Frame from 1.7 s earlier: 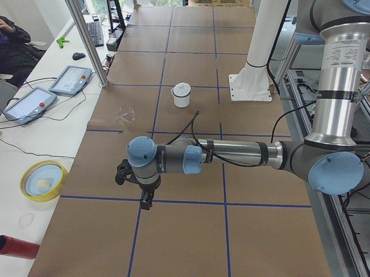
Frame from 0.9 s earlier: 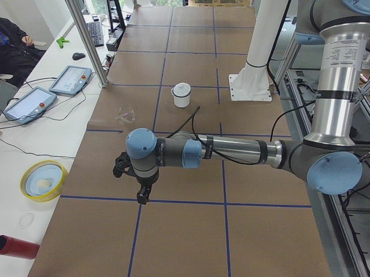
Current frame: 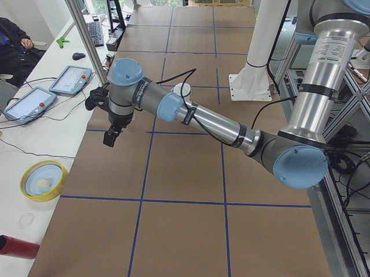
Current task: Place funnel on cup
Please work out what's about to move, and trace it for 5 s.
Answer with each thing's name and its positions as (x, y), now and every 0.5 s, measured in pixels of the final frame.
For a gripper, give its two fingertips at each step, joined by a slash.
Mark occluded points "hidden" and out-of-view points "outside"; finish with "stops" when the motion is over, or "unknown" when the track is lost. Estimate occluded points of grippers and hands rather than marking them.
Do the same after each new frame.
robot's left gripper: (111, 145)/(123, 128) (132, 120)/(142, 107) (156, 100)/(159, 87) (174, 89)/(174, 78) (178, 89)/(177, 80) (178, 91)/(178, 81) (180, 91)/(179, 81) (180, 90)/(179, 83) (181, 89)/(180, 85) (179, 81)/(179, 78) (180, 87)/(180, 82)

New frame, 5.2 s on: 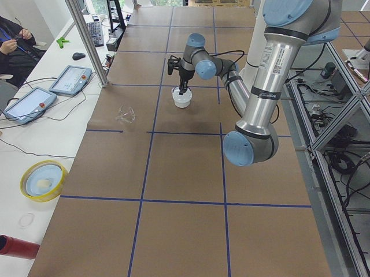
white round lid: (183, 96) (186, 104) (189, 112) (191, 117) stops
robot's left gripper: (181, 95)/(181, 90) (185, 113)/(184, 108) (190, 116)/(189, 112) (190, 116)/(189, 111) (184, 108)/(183, 96) (164, 94)/(159, 81) (145, 100)/(137, 87) (137, 112)/(128, 99) (128, 115)/(119, 104) (123, 113)/(116, 105) (122, 111)/(117, 105)

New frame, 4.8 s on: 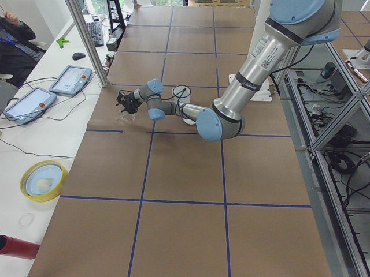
clear funnel: (126, 115) (126, 114) (126, 111) (125, 99) (137, 85) (159, 75) (176, 77) (179, 81) (181, 85) (181, 89) (182, 90)
robot's left gripper: (122, 111)/(117, 106) (122, 109)/(117, 104) (121, 108)/(119, 104) (120, 96)/(120, 95) (133, 74)/(133, 74) (158, 65)/(158, 65) (177, 70)/(177, 70) (179, 76)/(179, 76) (182, 79)/(182, 78) (182, 82)/(181, 81) (181, 84)/(180, 80)

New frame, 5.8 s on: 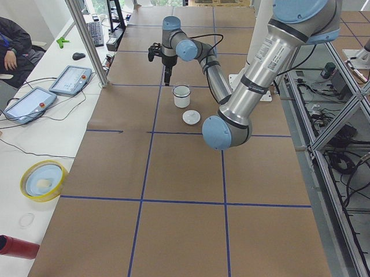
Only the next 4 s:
robot's left gripper: (158, 94)/(162, 83) (130, 145)/(139, 131) (145, 188)/(152, 168) (155, 202)/(159, 181) (158, 208)/(161, 186) (157, 207)/(161, 185) stops

